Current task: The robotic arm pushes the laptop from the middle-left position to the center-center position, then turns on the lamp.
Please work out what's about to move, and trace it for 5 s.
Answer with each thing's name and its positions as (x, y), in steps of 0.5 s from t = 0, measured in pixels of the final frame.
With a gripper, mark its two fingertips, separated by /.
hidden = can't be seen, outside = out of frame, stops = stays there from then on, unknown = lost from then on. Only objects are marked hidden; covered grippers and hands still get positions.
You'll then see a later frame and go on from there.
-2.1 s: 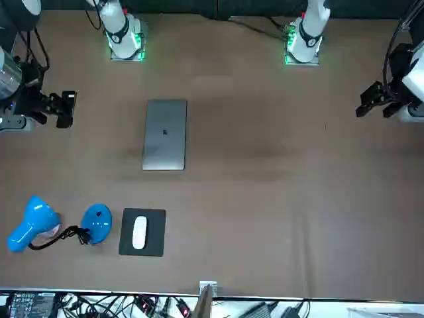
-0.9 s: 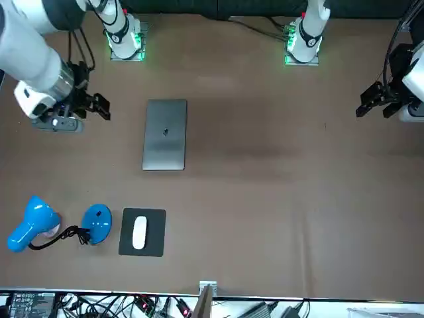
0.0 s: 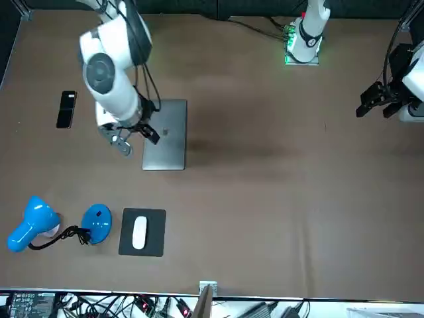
closed gray laptop: (165, 134) (165, 134) (165, 134) (165, 134) (162, 135) (156, 135) (151, 135) (142, 135) (132, 136) (123, 136) (119, 136)
left gripper: (157, 142)/(154, 143) (180, 147)/(178, 148) (185, 148)/(183, 148) (190, 148)/(188, 148) (187, 149)/(185, 149) (180, 150)/(177, 150) (172, 150)/(170, 150) (162, 151)/(159, 151) (151, 153)/(149, 153) (140, 154)/(138, 154) (138, 154)/(135, 154)

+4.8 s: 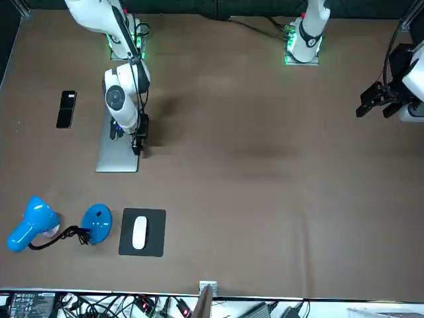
left gripper: (138, 154)/(136, 154) (136, 154)/(133, 154) (139, 158)/(136, 159) (139, 172)/(136, 173) (127, 187)/(124, 188) (117, 198)/(115, 200) (107, 208)/(105, 209) (102, 213)/(99, 214) stops

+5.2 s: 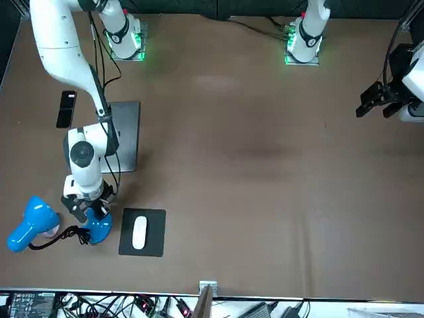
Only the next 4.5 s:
left gripper: (103, 216)/(101, 217) (103, 217)/(101, 219) (103, 219)/(101, 221) (107, 221)/(105, 222) (115, 216)/(112, 217) (124, 207)/(121, 209) (125, 195)/(123, 196) (113, 181)/(110, 182) (94, 164)/(81, 162) (80, 147)/(56, 144)

